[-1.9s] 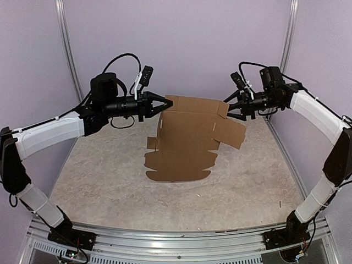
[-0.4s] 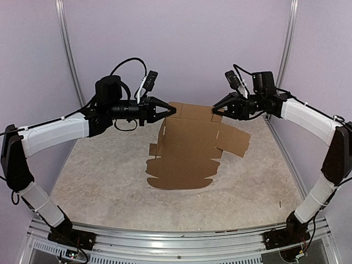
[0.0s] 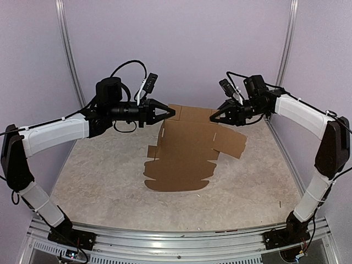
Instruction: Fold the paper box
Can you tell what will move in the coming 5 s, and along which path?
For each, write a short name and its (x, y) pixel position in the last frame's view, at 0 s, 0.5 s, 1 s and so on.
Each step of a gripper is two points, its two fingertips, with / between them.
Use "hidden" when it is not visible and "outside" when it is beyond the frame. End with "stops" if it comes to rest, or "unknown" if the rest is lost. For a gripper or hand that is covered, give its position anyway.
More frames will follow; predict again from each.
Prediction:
brown cardboard box blank: (189, 147) (190, 149) (194, 151) (194, 150) (195, 156) (197, 159) (198, 161) (199, 160) (199, 160) (199, 161) (199, 163)
robot's left gripper: (174, 112)/(174, 112) (172, 112)/(174, 116) (138, 135)/(143, 140) (156, 148)/(158, 153) (159, 151)/(160, 156) (156, 158)/(159, 159) (162, 173)/(165, 170) (167, 165)/(169, 164) (168, 162)/(169, 161) (169, 151)/(170, 151) (171, 151)/(172, 152)
robot's right gripper: (211, 119)/(210, 118) (212, 120)/(212, 120) (216, 120)/(216, 120) (215, 119)/(214, 119) (214, 119)/(214, 119) (215, 125)/(215, 124) (216, 129)/(216, 129) stops

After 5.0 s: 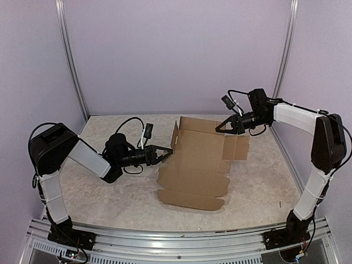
brown cardboard box blank: (199, 163) (199, 162) (201, 160) (203, 157) (201, 156) (201, 157) (202, 161) (202, 161) (202, 160) (203, 164) (204, 167)
robot's left gripper: (171, 151)/(172, 152) (168, 160)/(169, 160) (175, 159)/(176, 159) (170, 155)/(175, 155) (136, 136)/(144, 137) (161, 155)/(165, 158) (164, 157)/(166, 161) (169, 162)/(169, 166) (166, 161)/(166, 165) (170, 162)/(169, 165) (174, 164)/(174, 166)

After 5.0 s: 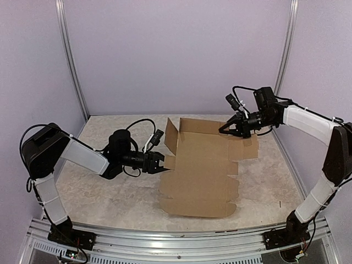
brown cardboard box blank: (204, 167) (205, 175) (212, 200) (212, 200) (212, 200) (212, 200) (212, 200) (212, 200) (211, 194) (202, 176) (196, 166)
robot's left gripper: (174, 164)/(174, 166) (171, 175)/(172, 176) (172, 184)/(174, 183) (173, 192)/(177, 191) (173, 177)/(182, 176) (174, 173)/(184, 172) (167, 171)/(180, 170) (172, 172)/(177, 170) (174, 169)/(174, 169) (156, 156)/(156, 156) (150, 154)/(150, 154)
robot's right gripper: (220, 131)/(220, 130) (218, 141)/(218, 140) (220, 139)/(224, 131) (214, 184)/(213, 174) (206, 187)/(207, 176) (207, 182)/(208, 171) (209, 171)/(211, 160) (219, 161)/(222, 149) (232, 157)/(236, 147) (242, 148)/(247, 143) (231, 157)/(235, 151)

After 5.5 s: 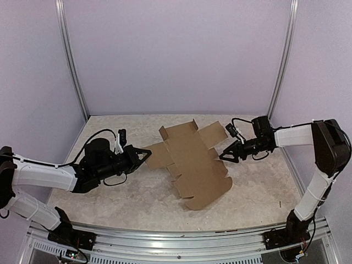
brown cardboard box blank: (194, 163) (194, 164) (194, 168) (195, 171) (197, 174) (197, 176) (199, 181) (200, 185) (200, 186) stops
robot's left gripper: (150, 152)/(150, 152) (151, 152)/(151, 152) (149, 158)/(149, 158) (152, 164)/(153, 162) (140, 161)/(147, 157) (187, 141)/(190, 141) (188, 173)/(189, 173) (189, 175)/(190, 175) stops
robot's right gripper: (220, 157)/(224, 152) (215, 158)/(217, 154) (214, 157)/(215, 156) (211, 156)/(211, 156) (212, 159)/(212, 159) (211, 160)/(211, 160) (211, 165)/(212, 165) (212, 168)/(213, 166) (212, 169)/(214, 167) (216, 169)/(219, 167) (216, 173)/(218, 171)

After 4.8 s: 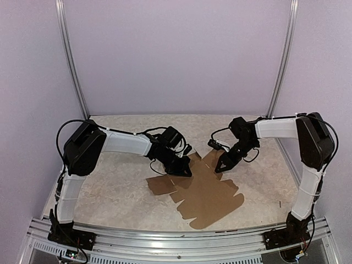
brown cardboard box blank: (200, 188) (197, 190) (197, 191) (197, 191) (197, 191) (193, 190) (189, 189) (189, 189) (190, 189) (193, 190) (194, 190)
robot's left gripper: (190, 176)/(191, 176) (191, 176)/(191, 176) (191, 176)/(191, 176) (191, 176)/(191, 176) (191, 176)/(191, 176) (169, 174)/(178, 174) (136, 188)/(149, 184) (141, 185)/(145, 182) (153, 170)/(155, 169) (163, 157)/(164, 156) (143, 157)/(153, 152)
robot's right gripper: (216, 172)/(218, 170) (214, 175)/(216, 174) (213, 178)/(213, 177) (212, 180)/(213, 179) (212, 182)/(212, 181) (206, 183)/(206, 183) (204, 183)/(204, 183) (203, 182)/(203, 182) (206, 184)/(207, 182) (210, 187)/(211, 184) (212, 186)/(213, 183)

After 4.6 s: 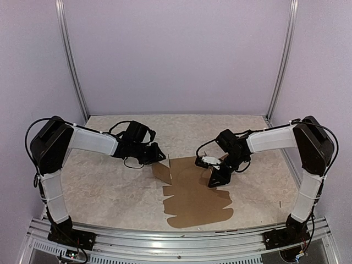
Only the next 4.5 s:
brown cardboard box blank: (194, 190) (194, 190) (194, 190) (197, 188) (196, 181) (197, 186) (194, 186) (192, 187) (193, 190) (194, 193)
robot's left gripper: (162, 159)/(165, 158) (139, 159)/(150, 153) (150, 179)/(154, 177) (159, 171)/(159, 170) (163, 158)/(163, 157) (161, 165)/(163, 164) (144, 173)/(151, 171) (146, 181)/(155, 179) (159, 188)/(164, 187) (163, 188)/(168, 186)
robot's right gripper: (211, 187)/(212, 183) (212, 186)/(213, 183) (212, 186)/(213, 183) (216, 187)/(217, 184) (223, 186)/(223, 183) (217, 179)/(218, 177) (217, 185)/(217, 183) (216, 185)/(216, 183) (213, 187)/(213, 185) (210, 193)/(210, 191)

